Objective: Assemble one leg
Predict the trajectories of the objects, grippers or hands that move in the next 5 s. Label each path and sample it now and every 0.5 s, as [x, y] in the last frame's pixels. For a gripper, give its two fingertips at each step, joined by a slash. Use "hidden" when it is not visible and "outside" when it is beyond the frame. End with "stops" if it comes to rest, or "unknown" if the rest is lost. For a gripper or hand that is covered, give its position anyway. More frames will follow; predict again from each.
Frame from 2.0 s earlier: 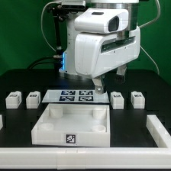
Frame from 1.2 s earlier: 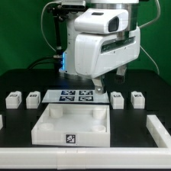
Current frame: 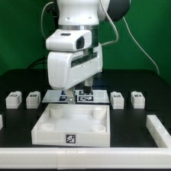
white square tabletop: [73, 125] [73, 125] [73, 125] [73, 125] [74, 126] [75, 126] [76, 127] [100, 130] [114, 132] [119, 133] [119, 133]
gripper: [73, 102]/[86, 94] [77, 105]/[88, 97] [79, 108]/[85, 102] [83, 113]/[83, 106] [80, 114]/[80, 109] [80, 112]/[80, 111] [80, 112]/[80, 111] [114, 115]/[113, 114] [116, 117]/[116, 116] [116, 118]/[115, 117] [117, 121]/[115, 115]

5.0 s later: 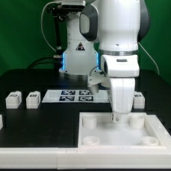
gripper: [117, 121]/[115, 115] [117, 123]/[114, 113] [118, 111]/[115, 103] [129, 91]/[136, 86] [129, 91]/[146, 87] [135, 93]/[158, 91] [132, 92]/[155, 92] [129, 92]/[151, 93] [129, 96]/[151, 98] [129, 98]/[150, 101] [135, 98]/[145, 99]

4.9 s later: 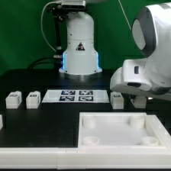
white table leg: [139, 100] [139, 100] [135, 90] [139, 82] [154, 78] [152, 84] [151, 94] [151, 102] [150, 115] [152, 117] [152, 121]
gripper: [134, 98]/[146, 100] [135, 98]/[145, 99] [130, 85]/[141, 86] [134, 78]/[146, 78] [148, 72]/[162, 71] [144, 80]/[157, 78] [141, 91]/[156, 89] [140, 99]/[155, 98] [142, 107]/[157, 105] [143, 108]/[157, 107] [141, 114]/[156, 112]

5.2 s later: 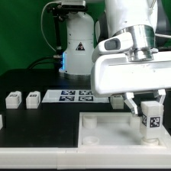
white table leg: [151, 123] [152, 123] [148, 123] [148, 123] [148, 123] [148, 123] [148, 123] [151, 123] [149, 123] [151, 124] [151, 124]
gripper: [141, 116]/[156, 114] [142, 116]/[156, 114] [134, 117]/[164, 114] [133, 117]/[165, 113] [139, 109]/outside [133, 113]/[165, 108] [138, 115]/[158, 112] [143, 113]/[159, 114] [145, 113]/[156, 117] [148, 113]/[157, 120] [140, 113]/[169, 120]

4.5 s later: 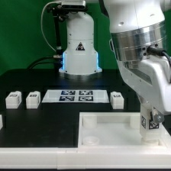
gripper: [148, 113]/[157, 120] [140, 113]/[169, 120] [135, 121]/outside [141, 122]/[162, 120] [141, 120]/[154, 124] [146, 118]/[150, 124] [143, 118]/outside [136, 121]/outside [142, 122]/[161, 120] [142, 120]/[157, 123] [149, 118]/[153, 124]

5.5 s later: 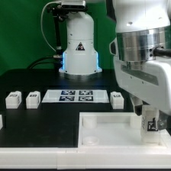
gripper: [141, 115]/[159, 125] [132, 117]/[166, 121] [133, 119]/[166, 118] [142, 118]/[158, 120] [148, 116]/[153, 124] [146, 117]/[156, 127] [136, 122]/[167, 131] [134, 122]/[169, 122] [144, 122]/[160, 123] [145, 121]/[154, 126] [153, 121]/[152, 127]

